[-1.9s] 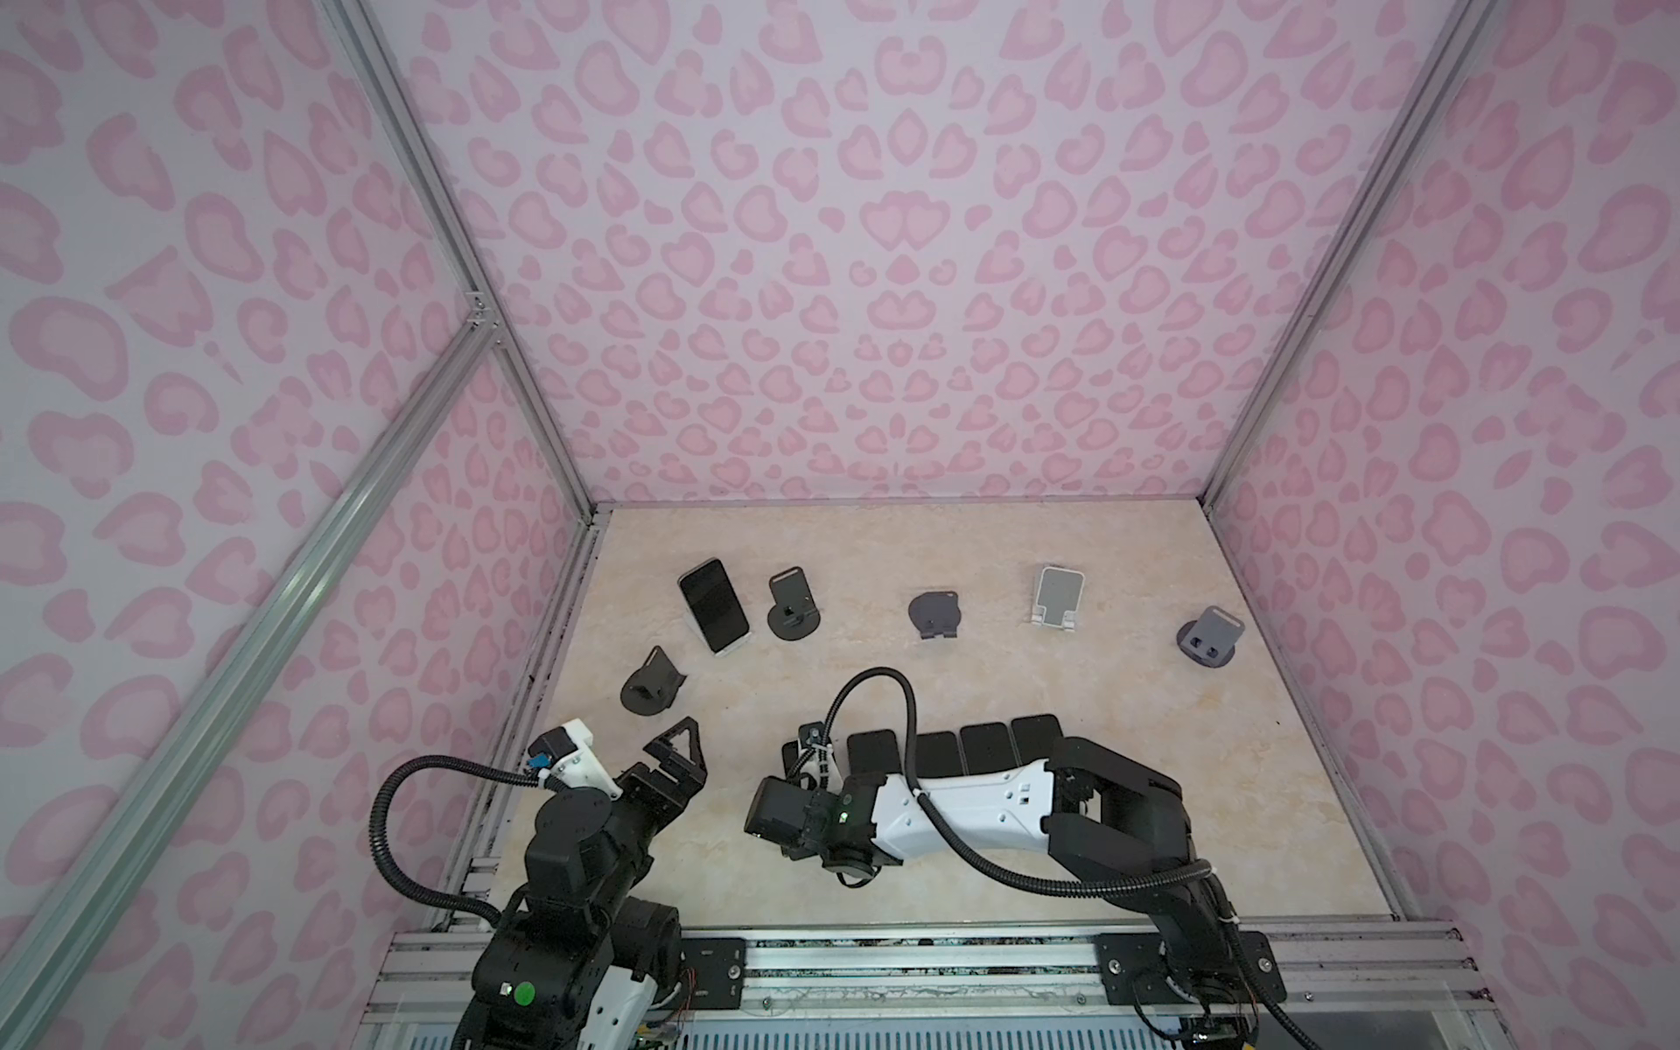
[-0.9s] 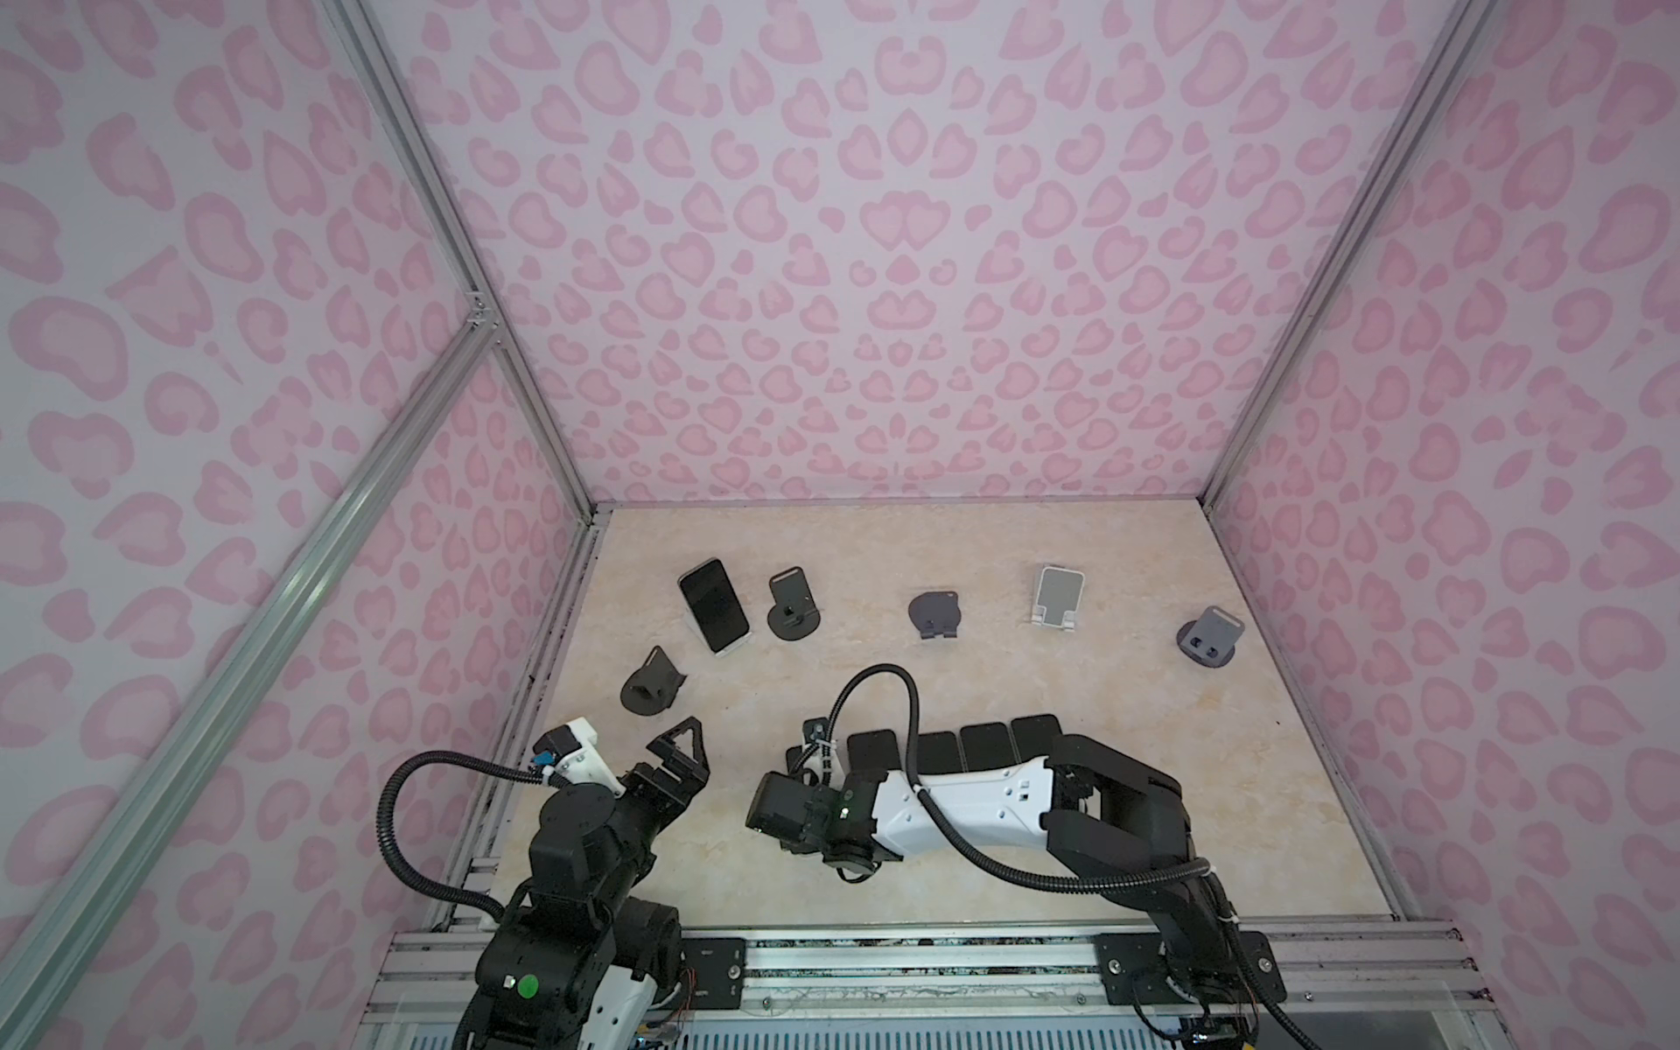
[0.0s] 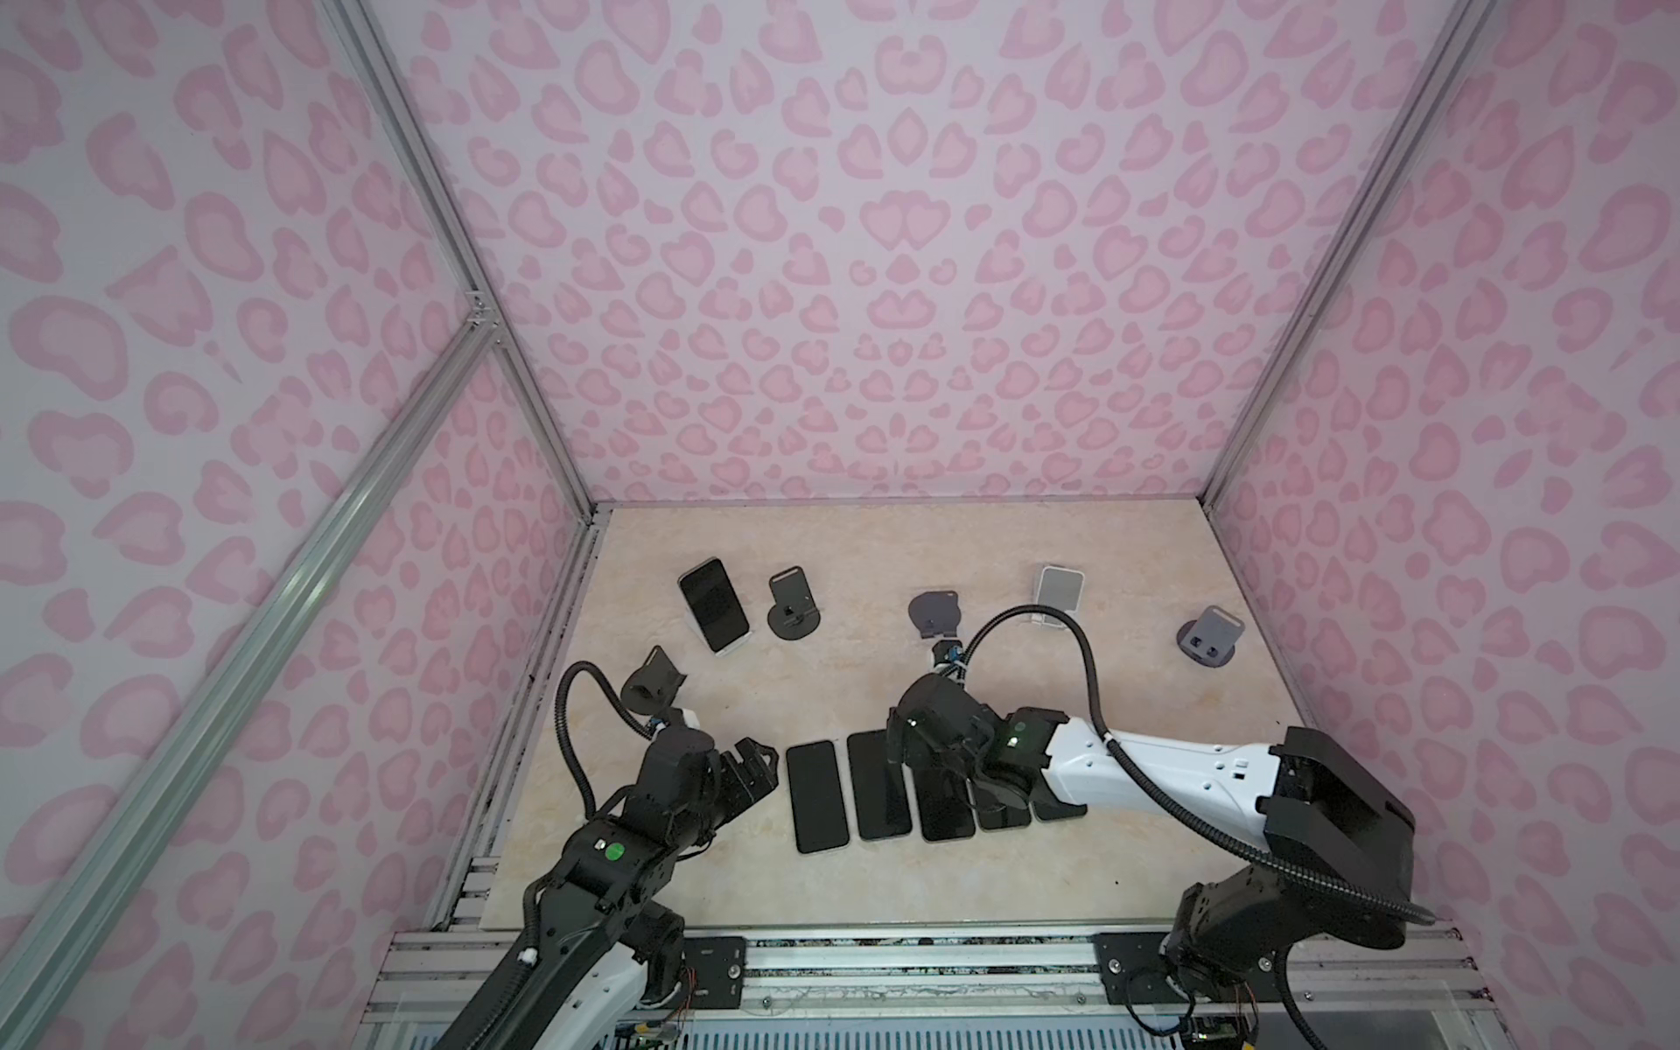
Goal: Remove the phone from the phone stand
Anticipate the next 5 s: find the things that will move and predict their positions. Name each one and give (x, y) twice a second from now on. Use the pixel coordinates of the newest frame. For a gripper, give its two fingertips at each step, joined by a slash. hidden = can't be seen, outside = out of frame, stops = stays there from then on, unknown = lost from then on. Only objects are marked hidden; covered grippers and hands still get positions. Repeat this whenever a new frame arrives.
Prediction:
robot's left gripper: (724, 790)/(774, 754) (763, 769)/(819, 738) (770, 782)/(827, 753) (782, 784)/(839, 754) (796, 786)/(855, 758) (819, 774)/(878, 749) (768, 663)/(834, 634) (691, 612)/(747, 579) (692, 611)/(744, 581) stops
robot's right gripper: (891, 723)/(951, 724) (942, 693)/(999, 701) (954, 685)/(1011, 695) (965, 690)/(1021, 701) (975, 691)/(1031, 703) (979, 686)/(1034, 698) (960, 664)/(1015, 671) (967, 666)/(1018, 673) stops

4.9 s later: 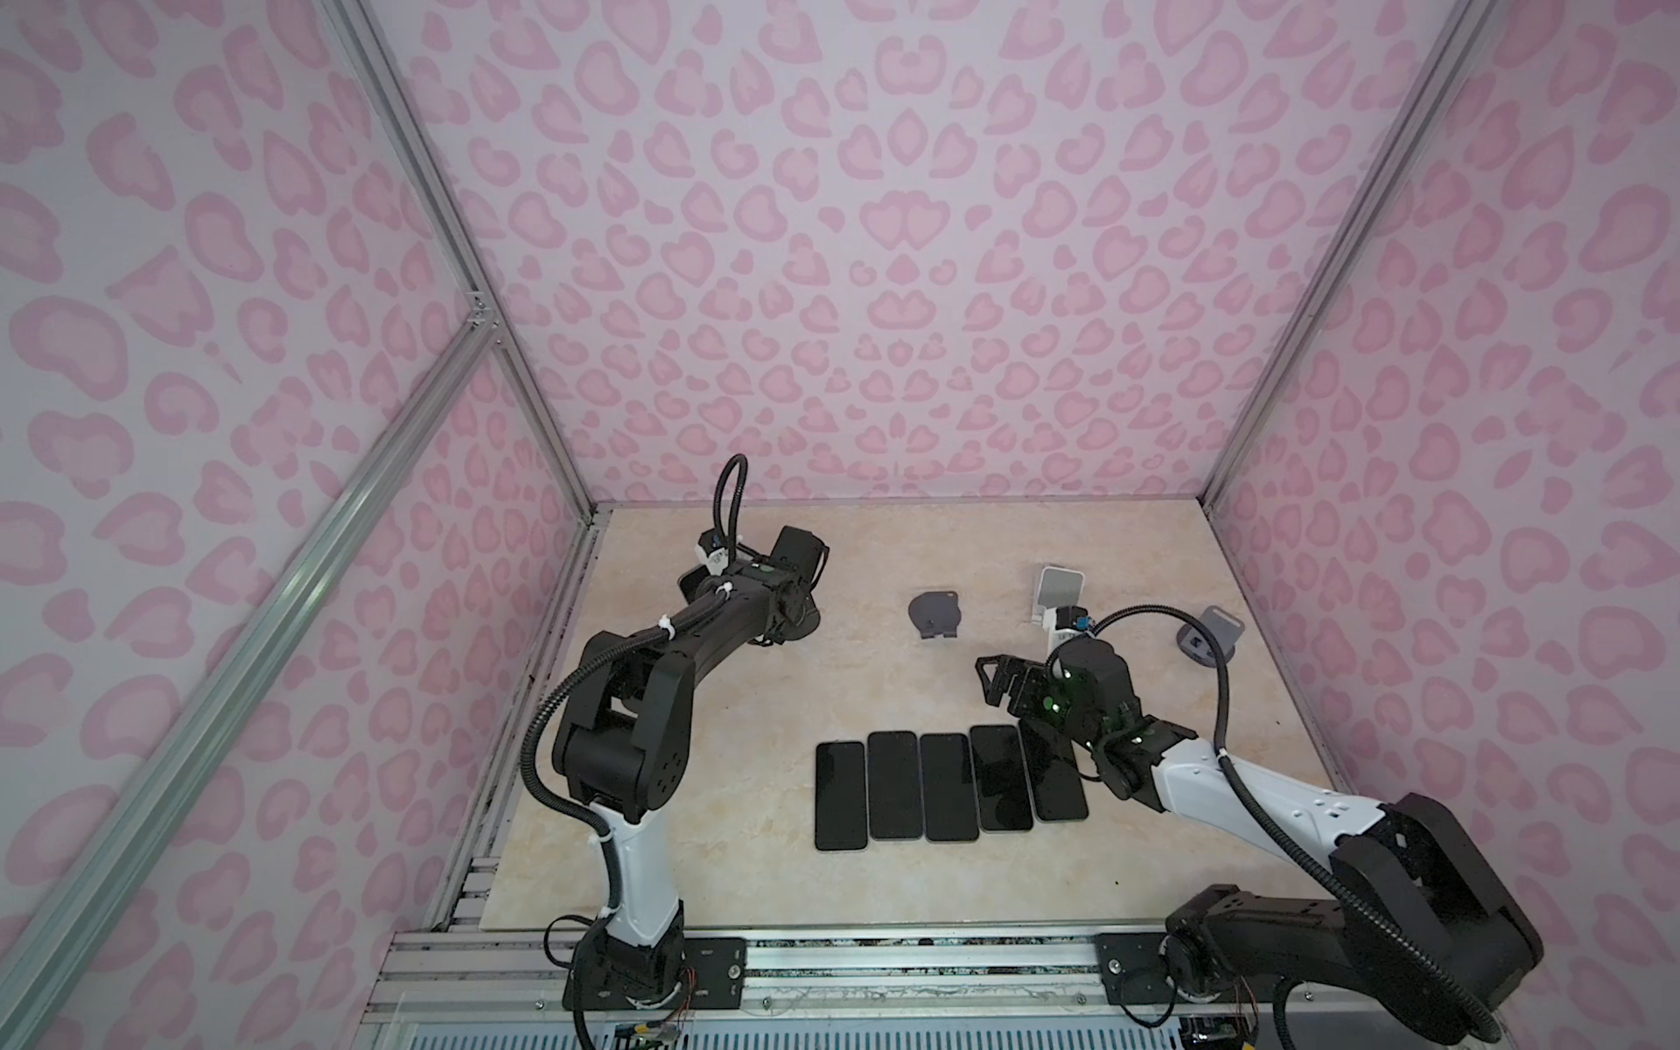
black phone: (714, 604) (714, 604) (714, 604) (714, 604) (714, 604) (714, 604) (714, 604) (714, 607) (727, 642) (748, 697) (764, 746)
robot's left gripper: (690, 621)/(743, 594) (689, 622)/(740, 594) (689, 623)/(740, 595) (689, 618)/(737, 590) (692, 617)/(732, 594) (692, 617)/(732, 594) (691, 616)/(733, 593) (693, 611)/(738, 588) (703, 633)/(753, 615) (720, 696)/(773, 686) (738, 751)/(791, 744)

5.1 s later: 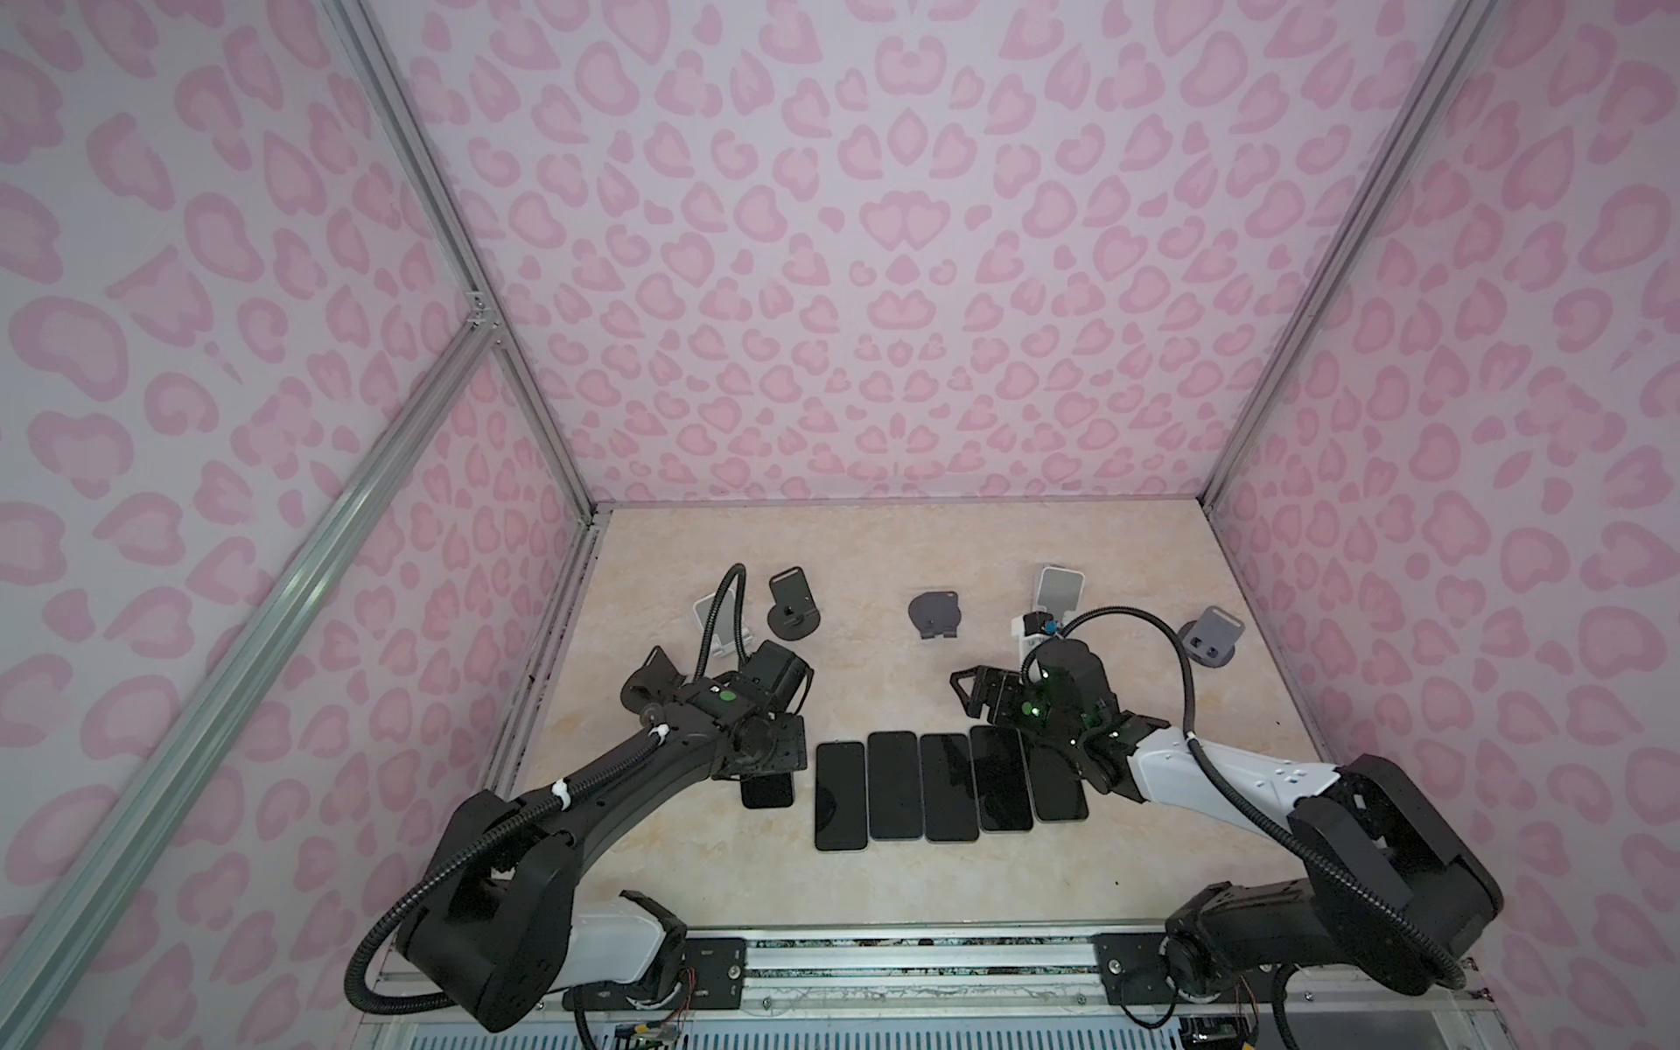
black phone: (766, 756) (772, 780) (769, 787) (772, 793) stops
robot's left gripper: (741, 758)/(794, 751) (747, 780)/(800, 779) (745, 787)/(798, 787) (750, 792)/(802, 794) (754, 795)/(806, 797) (754, 797)/(808, 799) (756, 800)/(812, 801) (762, 766)/(821, 767) (728, 685)/(802, 681) (689, 666)/(765, 662) (596, 691)/(671, 660)

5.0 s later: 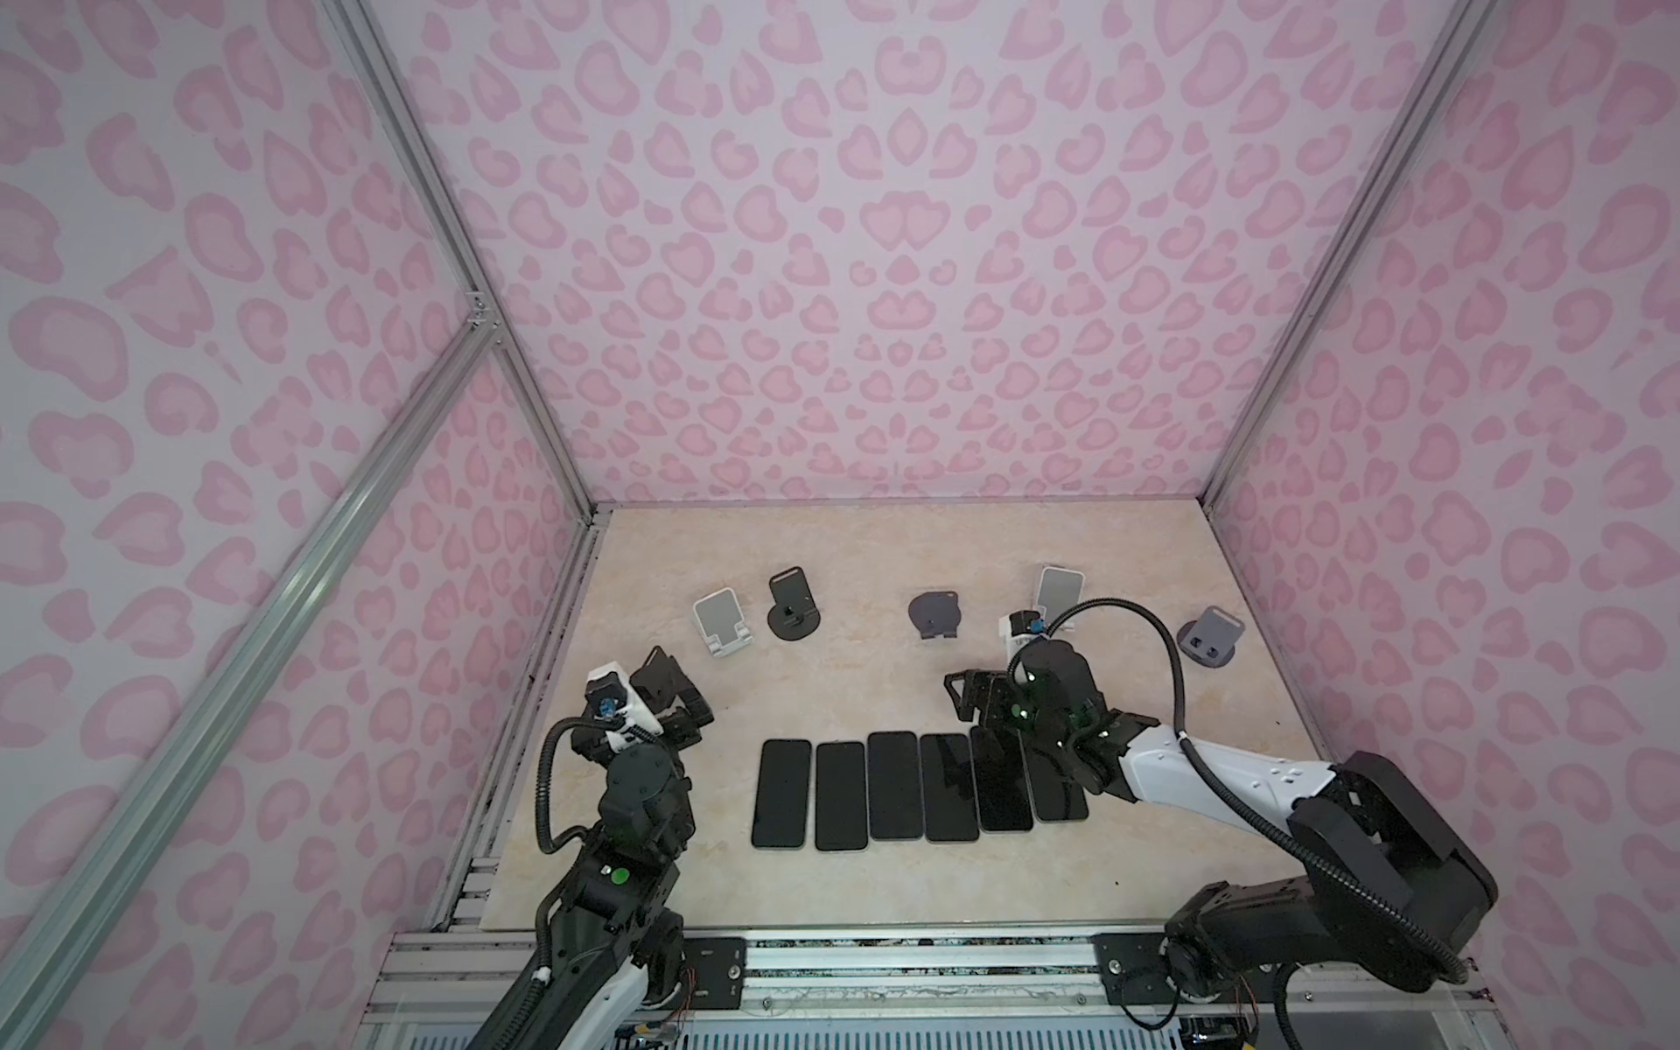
robot's left gripper: (600, 690)/(675, 660) (615, 698)/(687, 679) (638, 649)/(707, 641) stops
robot's right gripper: (946, 680)/(994, 682) (949, 680)/(997, 682) (950, 681)/(999, 682) (949, 683)/(997, 683) (958, 678)/(1008, 678) (1014, 608)/(1081, 612) (1116, 632)/(1195, 641) (1125, 670)/(1200, 676) (1112, 654)/(1183, 661) (1110, 629)/(1179, 638) (1110, 630)/(1179, 639)

